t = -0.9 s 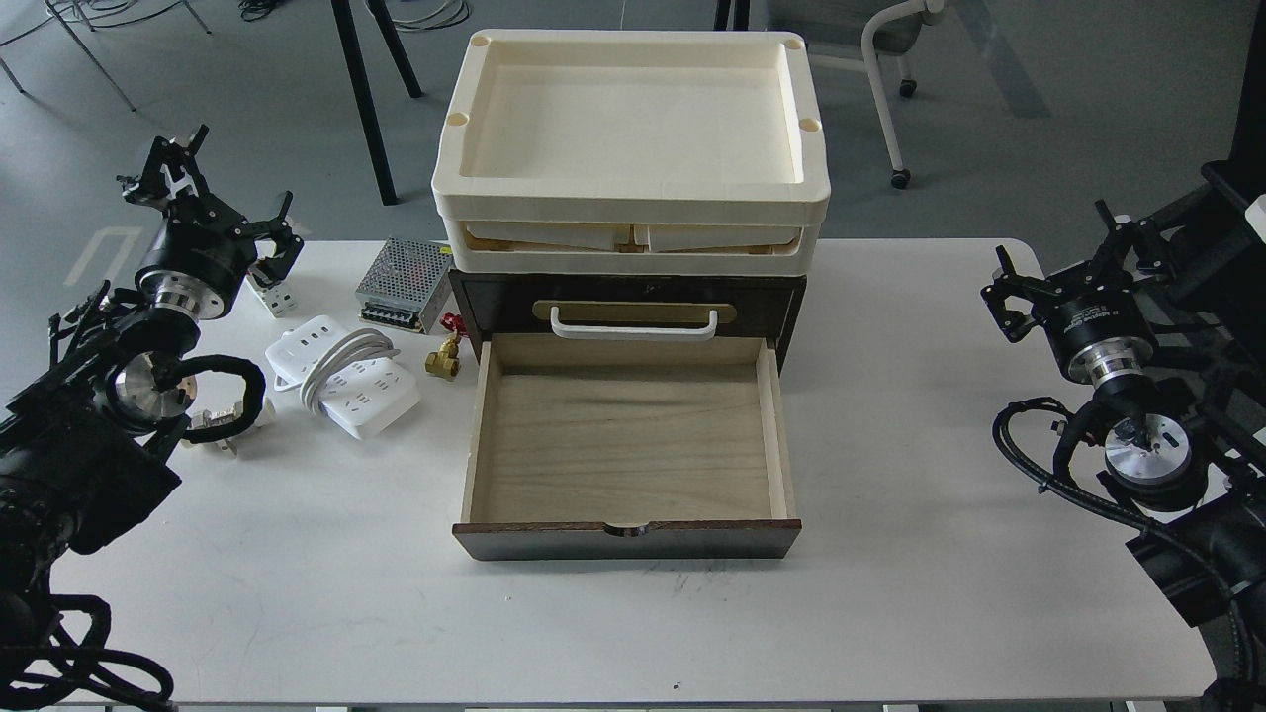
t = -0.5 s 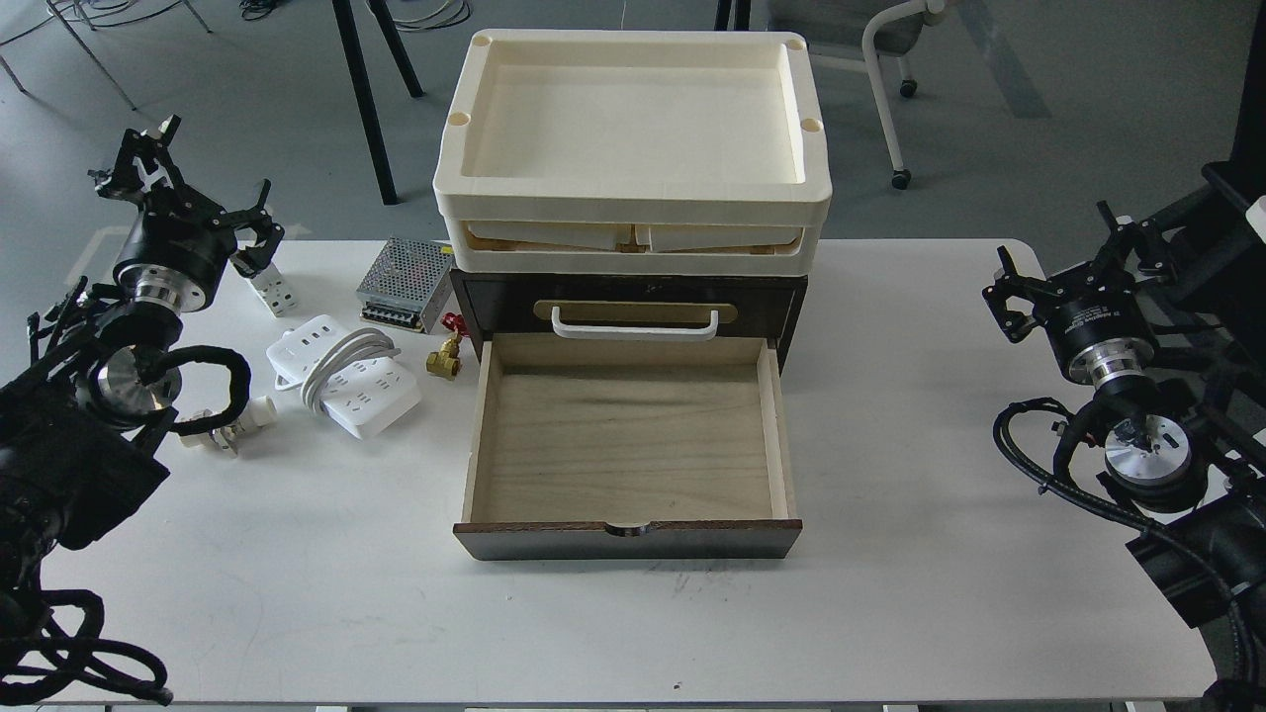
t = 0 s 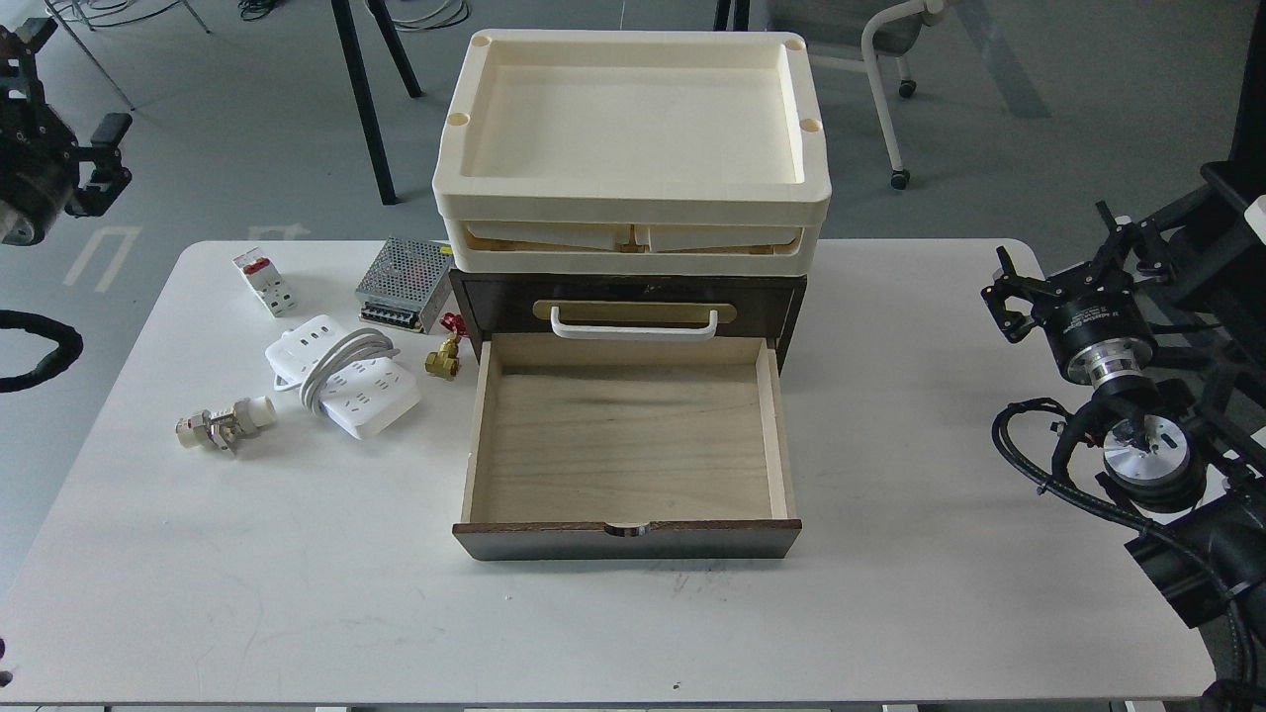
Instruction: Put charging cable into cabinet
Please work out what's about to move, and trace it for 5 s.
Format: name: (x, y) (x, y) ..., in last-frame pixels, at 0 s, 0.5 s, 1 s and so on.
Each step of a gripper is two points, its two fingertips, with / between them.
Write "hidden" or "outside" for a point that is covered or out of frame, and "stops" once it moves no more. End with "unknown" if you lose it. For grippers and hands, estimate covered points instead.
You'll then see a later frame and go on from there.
white power strip with coiled cable: (342, 376) (342, 376) (342, 376) (342, 376) (348, 368) (305, 279) (171, 87) (345, 27) (649, 286) (662, 448) (614, 437)
robot's left gripper: (58, 49)/(129, 133) (283, 186)/(242, 216) (350, 370)/(302, 341) (361, 373)/(328, 357) (343, 366)/(341, 366) (321, 310)/(320, 310) (114, 126)/(112, 125) outside (687, 276)/(687, 274) (648, 447)/(647, 444) (612, 421)/(610, 417)

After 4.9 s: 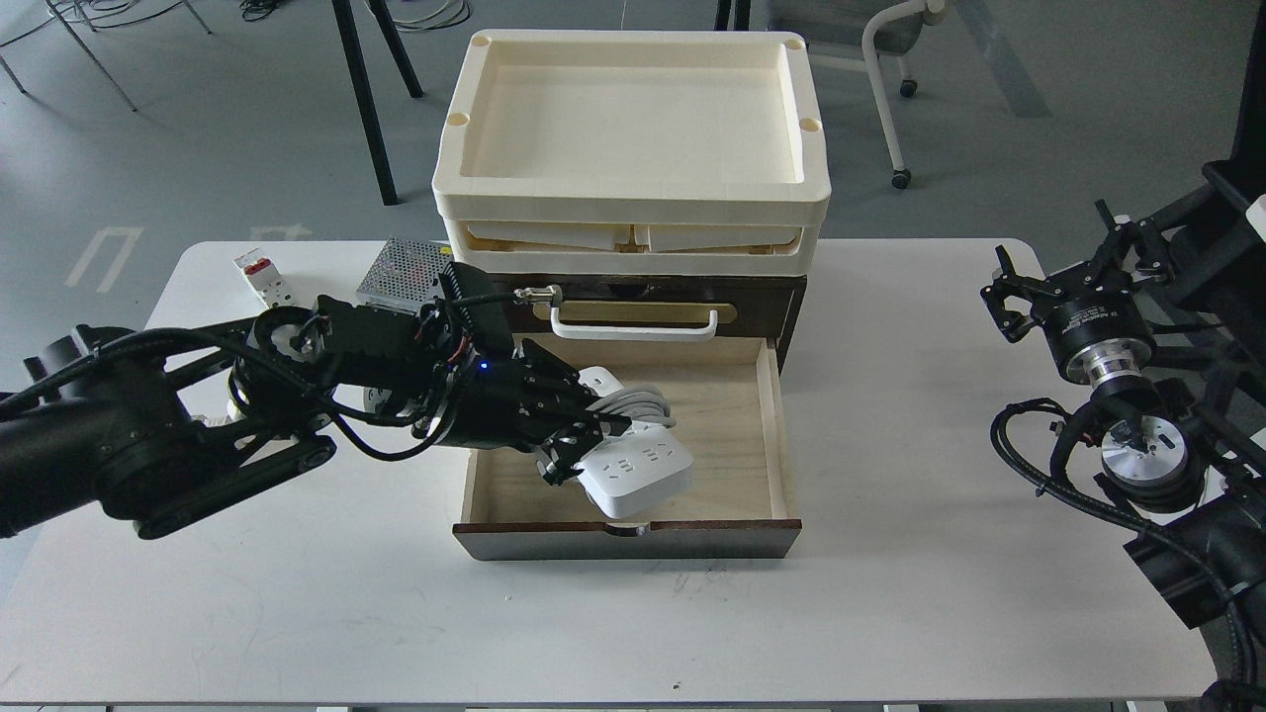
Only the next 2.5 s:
white power strip with coiled cable: (617, 439) (596, 424) (595, 438) stops
robot's left gripper: (614, 426)/(612, 423) (602, 404)/(581, 376) (661, 403)/(616, 345) outside/(602, 0) outside (91, 134)/(201, 172)

